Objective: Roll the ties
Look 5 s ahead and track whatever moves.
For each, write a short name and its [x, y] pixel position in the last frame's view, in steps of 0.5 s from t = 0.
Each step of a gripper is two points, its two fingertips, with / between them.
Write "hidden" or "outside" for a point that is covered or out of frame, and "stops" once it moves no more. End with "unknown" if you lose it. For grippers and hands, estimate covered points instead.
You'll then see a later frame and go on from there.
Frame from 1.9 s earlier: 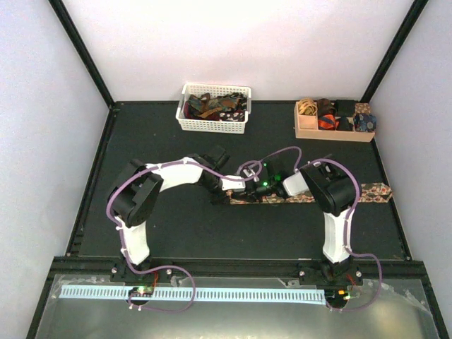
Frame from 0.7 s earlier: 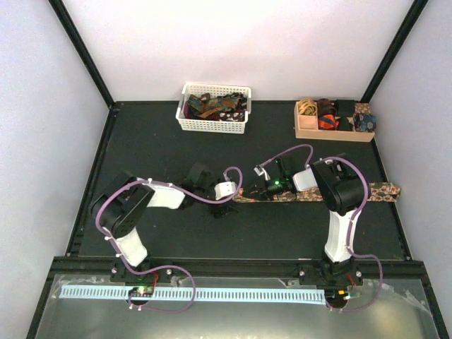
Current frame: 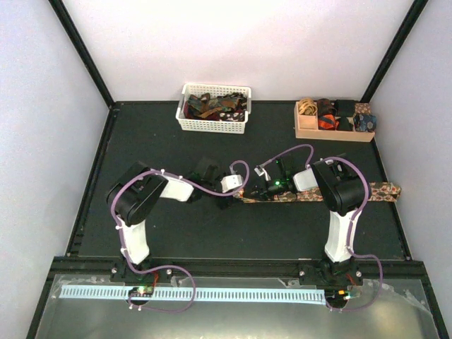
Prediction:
robot's left gripper: [239, 185]/[243, 203] [241, 188]/[243, 202] [243, 192]/[244, 200] [240, 189]/[243, 203] [243, 189]/[245, 203] [247, 191]/[249, 201] [251, 186]/[253, 200] [243, 189]/[245, 202] [247, 191]/[248, 199] [256, 189]/[257, 197] [256, 188]/[257, 197]
robot's right gripper: [244, 196]/[244, 196] [245, 195]/[245, 195] [249, 195]/[249, 195] [254, 198]/[255, 198] stops

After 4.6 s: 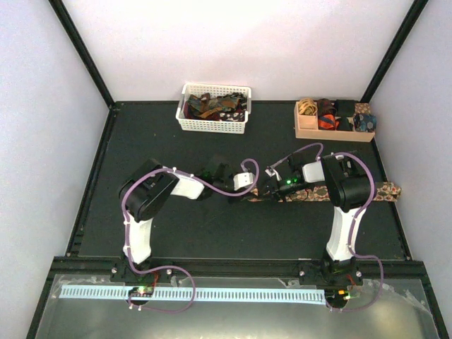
robot's left gripper: [256, 189]/[257, 197] [256, 188]/[256, 198] [253, 191]/[254, 201] [254, 191]/[255, 198] [254, 190]/[255, 198] [253, 189]/[255, 199] [249, 188]/[252, 205] [256, 184]/[259, 199] [250, 187]/[252, 196] [238, 180]/[244, 201] [224, 144]/[235, 162]

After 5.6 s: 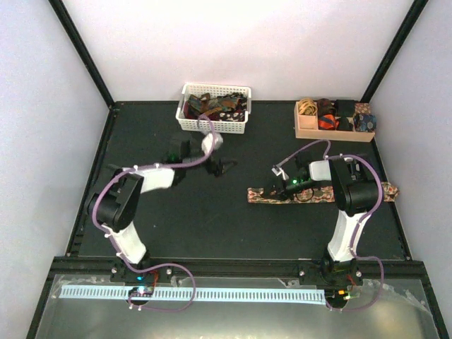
robot's left gripper: [228, 147]/[238, 164] [246, 184]/[251, 203] [256, 187]/[259, 202] [254, 190]/[255, 200] [252, 191]/[253, 199] [252, 189]/[253, 200] [251, 189]/[254, 207] [257, 190]/[260, 201] [251, 192]/[253, 200] stops
robot's right gripper: [263, 196]/[263, 197] [263, 198]/[263, 198] [263, 198]/[263, 198] [262, 196]/[265, 197] [263, 188]/[267, 191] [262, 193]/[262, 193] [264, 197]/[264, 197] [264, 197]/[264, 197] [263, 192]/[268, 194] [252, 192]/[257, 194] [252, 194]/[258, 196]

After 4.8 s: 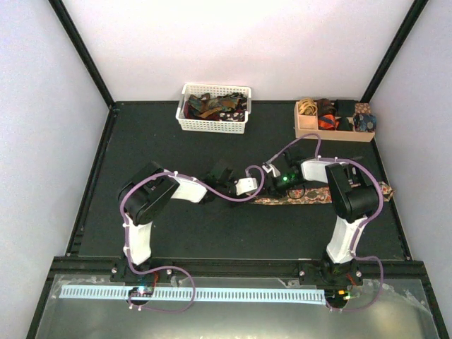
robot's left gripper: [253, 192]/[254, 200] [252, 191]/[254, 201] [251, 188]/[256, 206] [255, 192]/[257, 202] [253, 193]/[255, 203] [248, 190]/[253, 206] [255, 194]/[257, 203] [265, 191]/[267, 201] stops
robot's right gripper: [252, 194]/[258, 196] [254, 196]/[255, 196] [257, 196]/[257, 196] [257, 196]/[257, 197] [261, 199]/[262, 199] [265, 199]/[265, 199] [264, 199]/[265, 199] [264, 199]/[265, 199] [265, 199]/[265, 199] [271, 193]/[275, 194] [263, 194]/[268, 196]

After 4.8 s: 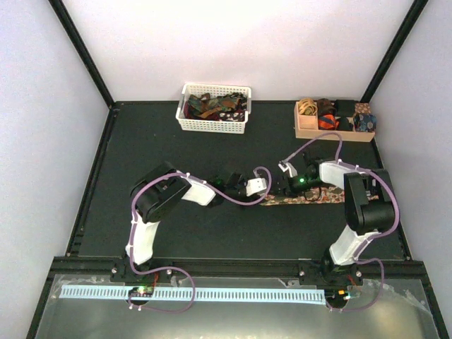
orange floral patterned tie: [321, 195] [320, 195] [319, 195] [320, 195] [315, 195] [309, 194] stops
robot's left gripper: [263, 193]/[265, 201] [263, 193]/[265, 202] [254, 187]/[259, 205] [265, 187]/[270, 204] [252, 190]/[255, 198] [243, 187]/[249, 204] [249, 186]/[254, 205] [254, 185]/[258, 203] [255, 188]/[258, 201] [253, 191]/[255, 199] [253, 191]/[255, 199]
robot's right gripper: [267, 193]/[273, 194] [265, 196]/[266, 196] [270, 195]/[271, 195] [271, 194]/[272, 194] [259, 193]/[259, 193] [257, 194]/[258, 195] [261, 198]/[262, 198] [260, 196]/[261, 197] [257, 194]/[258, 195] [258, 192]/[263, 195] [261, 191]/[266, 193]

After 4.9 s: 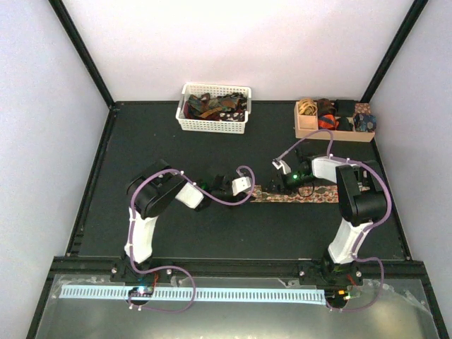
robot's left gripper: [253, 191]/[255, 199] [253, 191]/[255, 199] [251, 188]/[255, 204] [256, 187]/[260, 204] [256, 192]/[258, 202] [255, 193]/[257, 202] [255, 190]/[257, 203] [253, 190]/[257, 207] [261, 189]/[265, 205] [256, 193]/[258, 200] [254, 193]/[256, 201]

